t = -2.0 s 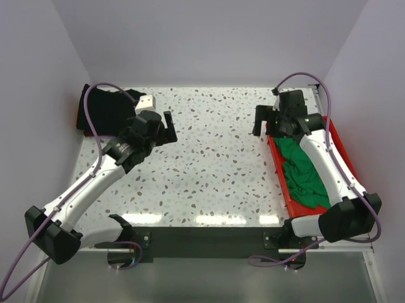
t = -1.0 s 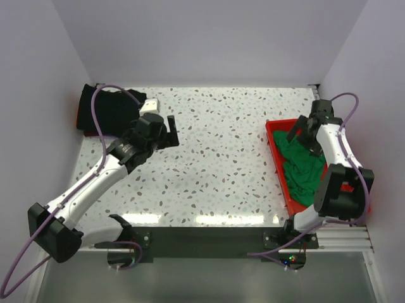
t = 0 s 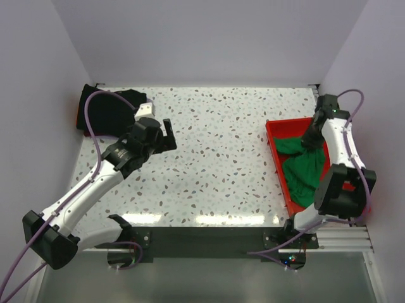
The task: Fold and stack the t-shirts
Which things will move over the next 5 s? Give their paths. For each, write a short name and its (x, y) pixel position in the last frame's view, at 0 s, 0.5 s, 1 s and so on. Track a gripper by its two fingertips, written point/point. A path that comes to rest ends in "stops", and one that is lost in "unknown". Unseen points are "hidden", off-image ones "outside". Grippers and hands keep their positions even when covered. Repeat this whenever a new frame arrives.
green t-shirt: (304, 167) (294, 123) (207, 87) (184, 135) (182, 165) stops
robot's left gripper: (151, 142)/(174, 138) (152, 142)/(175, 138) (147, 140)/(170, 135) (137, 150)/(161, 145) (132, 178)/(154, 171) (122, 185)/(138, 174) (122, 185)/(132, 177) (125, 184)/(131, 179) (129, 177)/(129, 177) (132, 177)/(132, 177) (134, 180)/(134, 180)
robot's right gripper: (305, 149)/(306, 149) (298, 85)/(298, 85) (214, 38)/(214, 38) (220, 111)/(241, 114) (210, 145)/(230, 145) (195, 157)/(213, 154) (194, 158)/(213, 155) (194, 160)/(212, 157) (192, 160)/(211, 157) (192, 159)/(206, 155) (198, 165)/(207, 161)

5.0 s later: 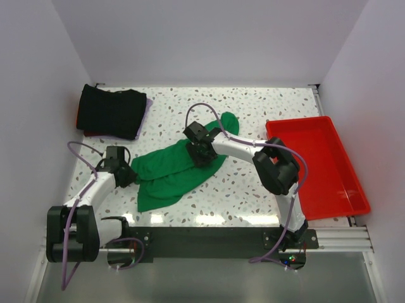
green t-shirt: (182, 165) (184, 165) (186, 165) (187, 164) (187, 165) (183, 145) (188, 122) (194, 145) (189, 157) stops
robot's left gripper: (134, 180)/(134, 180) (134, 180)/(134, 180) (133, 173)/(133, 173) (134, 171)/(134, 171) (135, 174)/(135, 174) (117, 119)/(117, 119) (96, 77)/(96, 77) (121, 162)/(121, 162) (123, 166)/(123, 166) stops
robot's right gripper: (198, 165)/(208, 161) (204, 162)/(206, 161) (210, 158)/(211, 157) (217, 163)/(219, 162) (219, 162)/(219, 162) (247, 101)/(247, 101) (269, 70)/(269, 70) (258, 166)/(273, 171) (224, 150)/(238, 151) (201, 157)/(213, 154) (199, 156)/(209, 151)

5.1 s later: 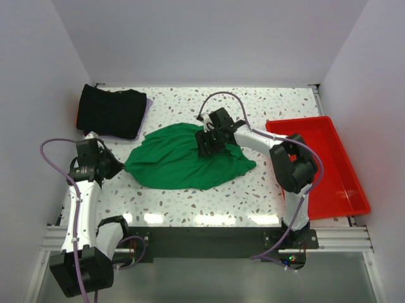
green t-shirt: (189, 157) (189, 157) (189, 156) (193, 145) (197, 117) (197, 95) (208, 115) (201, 132) (210, 104) (213, 119) (203, 157)
robot's left gripper: (124, 166)/(124, 166) (125, 168)/(125, 168) (126, 168)/(126, 168) (120, 147)/(120, 147) (102, 88)/(102, 88) (78, 53)/(78, 53) (62, 54)/(62, 54) (104, 85)/(104, 85) (90, 90)/(90, 90) (51, 92)/(51, 92) (100, 100)/(102, 99)
robot's right gripper: (199, 156)/(209, 151) (205, 161)/(211, 158) (210, 157)/(211, 157) (224, 132)/(224, 132) (258, 71)/(258, 71) (296, 34)/(296, 34) (331, 29)/(331, 29) (269, 50)/(269, 50) (296, 45)/(296, 45) (351, 26)/(352, 26) (267, 37)/(267, 37)

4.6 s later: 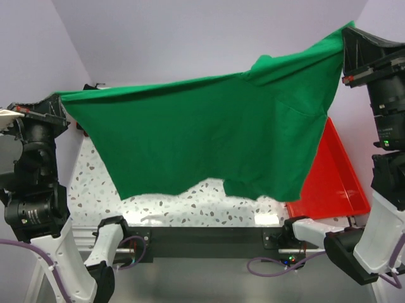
green t-shirt: (212, 126) (202, 162) (200, 174) (200, 175) (200, 175) (199, 172) (196, 163) (196, 152) (197, 148) stops
robot's left gripper: (54, 92)/(54, 92) (105, 110)/(115, 102) (124, 126)/(142, 117) (134, 164)/(152, 155) (137, 173)/(155, 166) (135, 169)/(154, 162) (133, 156)/(152, 151) (137, 141)/(156, 136) (126, 144)/(146, 135) (114, 192)/(126, 178) (119, 191)/(124, 185)
robot's right gripper: (347, 23)/(347, 23) (250, 56)/(255, 56) (233, 97)/(252, 97) (221, 135)/(241, 133) (226, 156)/(245, 155) (224, 156)/(243, 155) (221, 143)/(240, 142) (219, 128)/(237, 128) (215, 118)/(233, 118) (221, 119)/(240, 120) (224, 130)/(243, 131)

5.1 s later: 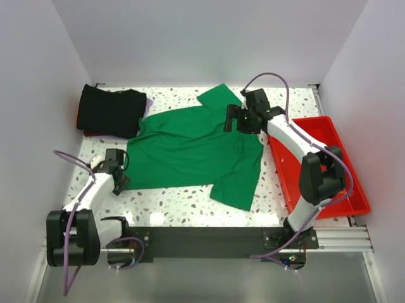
green t-shirt: (197, 148) (197, 148) (197, 148) (197, 148) (197, 148) (197, 149) (200, 154) (201, 157) (201, 161) (200, 157) (200, 149)
robot's left gripper: (119, 190)/(123, 186) (122, 182)/(122, 182) (124, 180)/(124, 180) (125, 179)/(125, 179) (125, 179)/(125, 179) (125, 184)/(125, 184) (124, 183)/(124, 183) (120, 184)/(120, 184) (120, 188)/(120, 188) (125, 177)/(125, 177) (127, 166)/(127, 166)
robot's right gripper: (224, 130)/(243, 132) (224, 152)/(244, 152) (238, 190)/(254, 190) (245, 204)/(255, 205) (243, 207)/(249, 207) (245, 211)/(245, 211) (252, 217)/(252, 217) (256, 221)/(256, 221) (259, 224)/(259, 224) (245, 192)/(245, 192) (237, 149)/(237, 149)

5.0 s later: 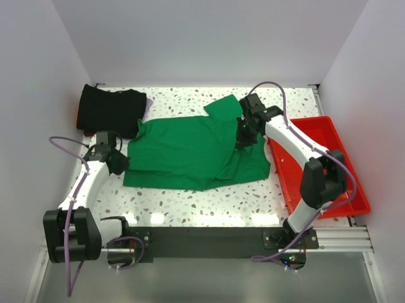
robot's left gripper: (127, 166)/(127, 166) (123, 158)/(123, 158) (124, 154)/(124, 154) (116, 151)/(129, 137) (136, 161)/(151, 150) (139, 168)/(154, 157) (139, 169)/(154, 158) (138, 171)/(154, 159) stops
robot's right gripper: (237, 147)/(237, 147) (243, 131)/(243, 131) (245, 128)/(245, 128) (235, 120)/(251, 122) (233, 143)/(243, 144) (222, 153)/(231, 153) (224, 156)/(231, 156) (227, 156)/(227, 156) (222, 142)/(222, 142) (217, 140)/(217, 140) (206, 138)/(218, 138)

